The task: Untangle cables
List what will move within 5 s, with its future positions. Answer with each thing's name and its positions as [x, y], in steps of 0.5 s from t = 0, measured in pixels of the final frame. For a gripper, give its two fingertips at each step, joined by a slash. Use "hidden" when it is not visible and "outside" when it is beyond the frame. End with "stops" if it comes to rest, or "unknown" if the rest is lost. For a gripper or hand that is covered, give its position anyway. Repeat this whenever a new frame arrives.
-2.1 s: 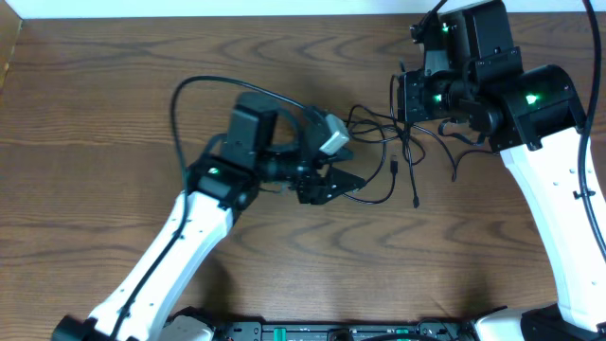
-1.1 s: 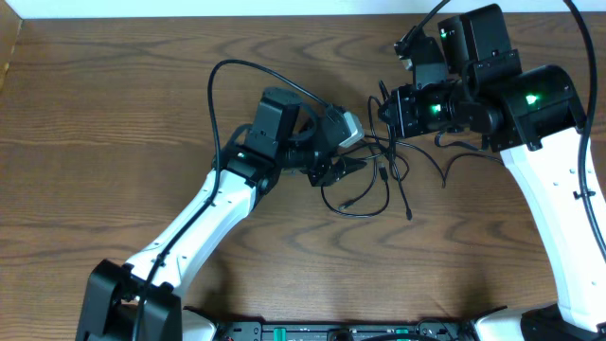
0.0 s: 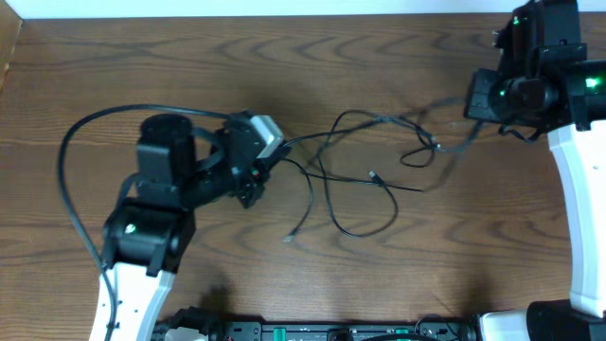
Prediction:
shorter black cable: [407, 156] [364, 190] [343, 194] [337, 194] [336, 194] [336, 194] [336, 194] [334, 196] [330, 199] [334, 193] [379, 132]
longer black cable: [352, 163] [306, 176] [294, 178] [292, 176] [293, 175] [300, 179] [313, 188] [315, 188] [315, 188] [318, 186] [319, 165]
robot's left gripper: [287, 145]/[288, 147] [219, 137]/[221, 138] [220, 124]/[222, 125] [224, 114]/[226, 116] [229, 112]/[231, 114] [240, 121]/[241, 123] [279, 143]/[280, 146] [291, 150]/[292, 152] [292, 150]/[293, 153] [289, 146]/[291, 149] [279, 116]/[281, 117]
robot's right gripper: [480, 103]/[480, 103] [516, 136]/[516, 136] [415, 142]/[432, 142] [353, 158]/[369, 156] [352, 160]/[358, 159] [335, 145]/[350, 141] [329, 130]/[343, 126] [303, 148]/[316, 142] [295, 162]/[307, 156] [318, 147]/[318, 147] [422, 61]/[422, 61]

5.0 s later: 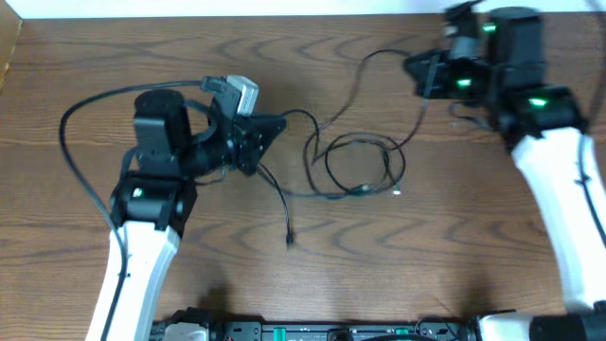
shorter black cable: [374, 133] [451, 124] [510, 129] [494, 137] [439, 149] [419, 162] [402, 173] [401, 173] stops
longer black cable: [320, 166] [300, 155] [284, 144] [289, 146] [301, 156] stops
robot's left gripper: [281, 118]/[283, 119] [200, 94]/[202, 94] [126, 99]/[128, 98] [142, 102]/[149, 98] [164, 110]/[175, 105] [198, 111]/[208, 109] [221, 116]/[232, 117] [223, 120]/[234, 121] [223, 123]/[235, 124] stops
robot's right gripper: [413, 63]/[413, 63] [553, 69]/[553, 69] outside [565, 97]/[565, 97] [469, 101]/[469, 101] [397, 122]/[397, 122] [359, 139]/[359, 139] [362, 150]/[362, 150] [361, 151]/[368, 151] [355, 156]/[364, 156] [359, 160]/[359, 160]

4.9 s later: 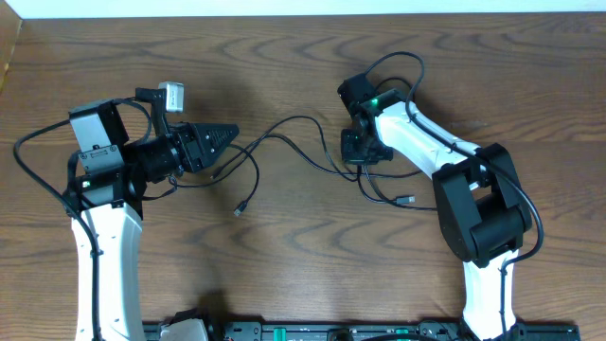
shorter black cable: [396, 174] [396, 173] [396, 172] [395, 167] [392, 152] [416, 143] [479, 144] [543, 146] [581, 147] hidden hidden
longer black cable: [301, 158] [302, 159] [302, 159] [303, 159] [303, 159] [305, 159] [308, 160] [312, 162] stops
robot's left gripper: [225, 126]/[236, 128] [225, 127]/[236, 129] [225, 128]/[237, 130] [226, 132]/[237, 133] [226, 132]/[237, 134] [226, 134]/[238, 135] [227, 139]/[239, 140] [230, 147]/[241, 149] [231, 149]/[243, 151] [264, 152]/[275, 159] [287, 155]/[298, 165]
robot's right gripper: [357, 160]/[360, 160] [359, 160]/[359, 160] [362, 153]/[362, 153] [362, 151]/[362, 151] [361, 136]/[361, 136] [401, 78]/[401, 78] [435, 84]/[435, 84] [534, 70]/[534, 70] outside outside outside

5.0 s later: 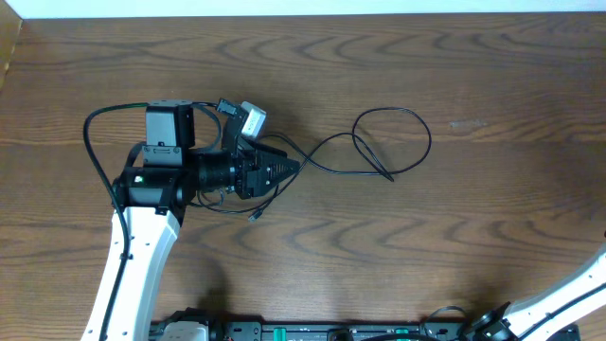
robot's left gripper: [287, 155]/[298, 165] [288, 156]/[298, 166] [288, 155]/[298, 165] [288, 155]/[298, 166] [283, 155]/[295, 165] [220, 144]/[239, 142] [200, 174]/[219, 166] [206, 185]/[224, 178] [193, 177]/[211, 169] [195, 192]/[212, 183] [211, 183]/[227, 175]
robot's right gripper: outside outside outside outside outside [425, 82]/[464, 90] [340, 109]/[382, 108] [332, 113]/[374, 112] [334, 113]/[376, 112] [333, 111]/[375, 110] [337, 117]/[379, 118]

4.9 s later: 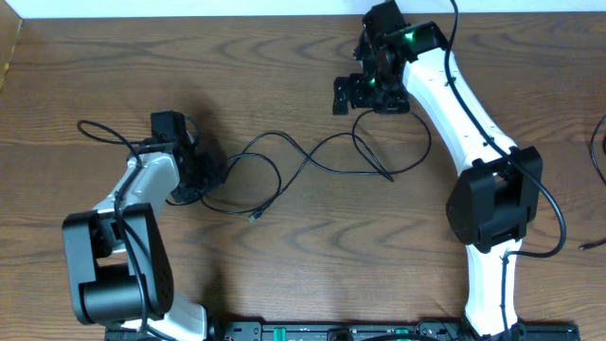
longer black cable: [315, 163] [322, 165] [326, 167] [332, 172] [336, 174] [336, 174] [336, 174] [337, 174] [342, 171] stops
robot's left gripper: [202, 186]/[219, 177] [229, 179]/[245, 172] [236, 180]/[253, 173] [265, 183]/[281, 177] [282, 187]/[299, 182] stops
robot's right gripper: [336, 111]/[378, 111] [336, 142]/[376, 145] [333, 153]/[373, 158] [322, 151]/[360, 156] [306, 161]/[344, 162] [309, 161]/[344, 161] [317, 161]/[345, 161] [316, 164]/[347, 163] [330, 168]/[362, 161] [323, 162]/[354, 154] [306, 162]/[338, 154]

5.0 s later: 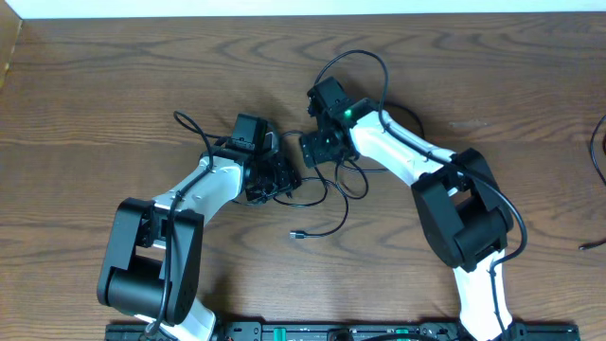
longer black cable: [341, 169] [340, 169] [339, 169] [338, 169] [342, 169] [352, 173] [362, 173] [364, 174] [356, 178] [353, 180] [351, 181]
robot's right gripper: [306, 162]/[338, 154] [307, 172]/[339, 159] [309, 173]/[342, 159] [315, 170]/[340, 160] [335, 160]/[335, 160] [358, 163]/[358, 163] [398, 139]/[398, 139] [385, 145]/[385, 145] [361, 170]/[369, 171] [365, 188]/[374, 191] [352, 185]/[358, 187]

